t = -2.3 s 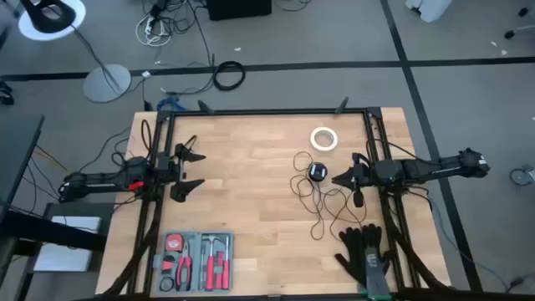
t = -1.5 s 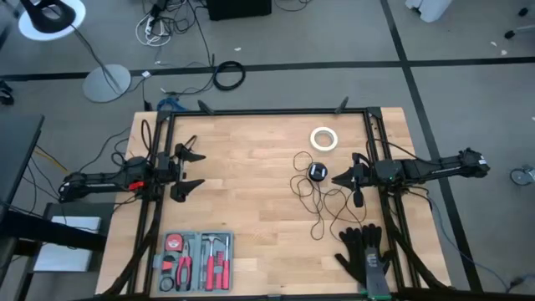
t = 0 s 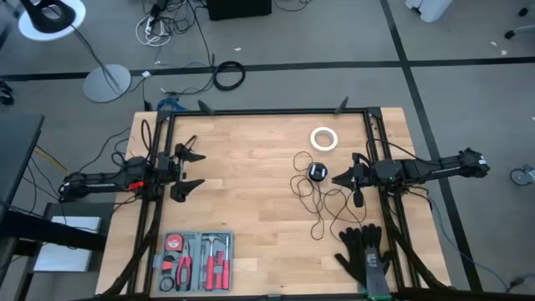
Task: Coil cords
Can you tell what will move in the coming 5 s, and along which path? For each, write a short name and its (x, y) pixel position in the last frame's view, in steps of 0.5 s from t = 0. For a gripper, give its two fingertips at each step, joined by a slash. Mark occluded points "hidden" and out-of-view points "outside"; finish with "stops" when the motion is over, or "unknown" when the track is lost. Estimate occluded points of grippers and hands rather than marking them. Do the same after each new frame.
robot's right gripper: (332, 181)/(332, 179) (332, 181)/(332, 179) (332, 181)/(332, 179) (332, 181)/(332, 179) (332, 181)/(332, 179) (332, 181)/(332, 179) (332, 181)/(332, 179) (332, 181)/(332, 179) (332, 181)/(332, 179) (332, 181)/(332, 179) (334, 162)/(334, 160)

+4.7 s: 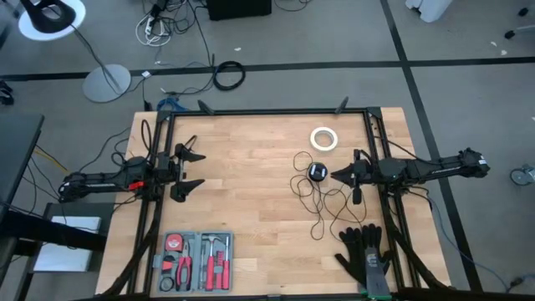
black wire spool: (317, 171) (317, 171) (317, 171) (317, 171) (317, 171) (317, 171) (317, 171) (321, 167) (325, 162) (341, 153) (327, 148)
robot's right gripper: (330, 175)/(331, 173) (338, 158)/(338, 156) (351, 127)/(352, 126) (342, 105)/(344, 103) (325, 128)/(328, 126) (321, 147)/(326, 142) (318, 167)/(323, 160) (317, 174)/(321, 169) (325, 158)/(327, 154) (346, 151)/(349, 147) (329, 145)/(332, 141)

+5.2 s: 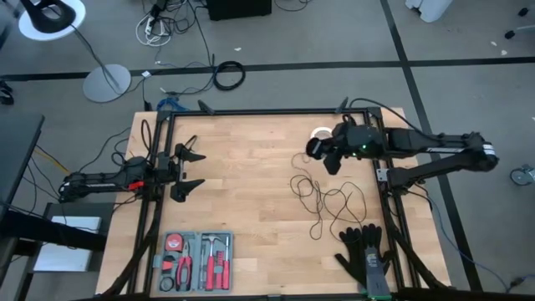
black wire spool: (315, 148) (305, 142) (295, 135) (283, 143) (276, 147) stops
robot's left gripper: (205, 158)/(204, 180) (202, 154)/(200, 177) (193, 149)/(191, 172) (192, 148)/(188, 171) (193, 148)/(186, 169) (200, 143)/(200, 160) (210, 151)/(210, 153) (234, 150)/(235, 153) (259, 146)/(262, 151) (268, 144)/(271, 148) (270, 146)/(270, 146)
robot's right gripper: (315, 146)/(318, 142) (306, 129)/(309, 125) (296, 135)/(298, 131) (284, 142)/(287, 138) (277, 146)/(279, 142) (275, 147)/(277, 143) (276, 143)/(278, 140) (275, 146)/(278, 142) stops

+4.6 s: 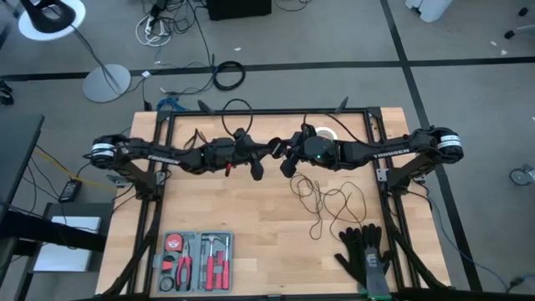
black wire spool: (275, 148) (275, 148) (261, 147) (251, 149) (241, 152) (238, 157) (245, 163) (256, 165) (260, 166) (263, 167) (263, 171)
robot's left gripper: (271, 146)/(272, 148) (269, 146)/(269, 146) (255, 145)/(255, 145) (238, 147)/(238, 147) (237, 151)/(237, 151) (230, 161)/(230, 161) (240, 163)/(240, 163) (253, 163)/(253, 163) (257, 162)/(257, 162) (257, 165)/(257, 165) (257, 168)/(257, 168)
robot's right gripper: (277, 147)/(280, 143) (276, 151)/(280, 145) (281, 154)/(284, 147) (283, 164)/(287, 159) (265, 171)/(268, 164) (263, 169)/(265, 163) (267, 169)/(269, 163) (293, 167)/(295, 161) (302, 174)/(304, 168) (285, 173)/(285, 167) (291, 151)/(289, 148)

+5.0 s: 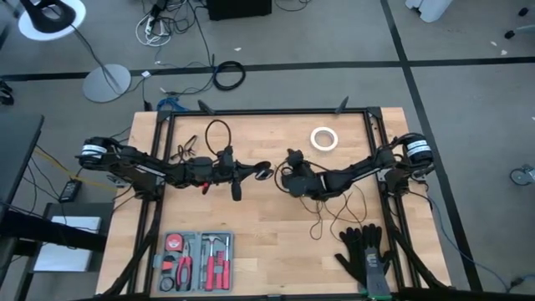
robot's right gripper: (291, 151)/(289, 148) (293, 148)/(293, 145) (293, 144)/(296, 141) (299, 156)/(300, 155) (299, 161)/(299, 160) (302, 169)/(302, 169) (305, 171)/(305, 171) (307, 171)/(307, 171) (312, 171)/(312, 171) (307, 166)/(307, 166) (304, 169)/(304, 169)

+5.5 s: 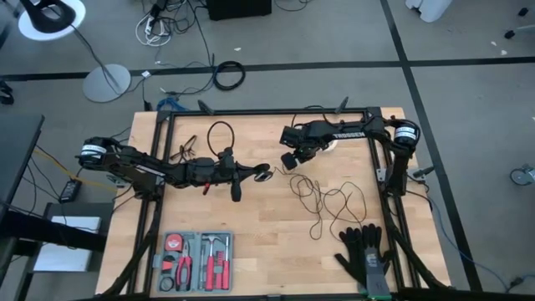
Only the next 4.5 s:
robot's right gripper: (301, 160)/(301, 160) (304, 166)/(304, 166) (304, 163)/(304, 163) (304, 155)/(304, 155) (307, 161)/(307, 161) (292, 167)/(292, 167) (281, 172)/(283, 168) (281, 171)/(283, 167) (279, 172)/(281, 168) (277, 174)/(279, 170)

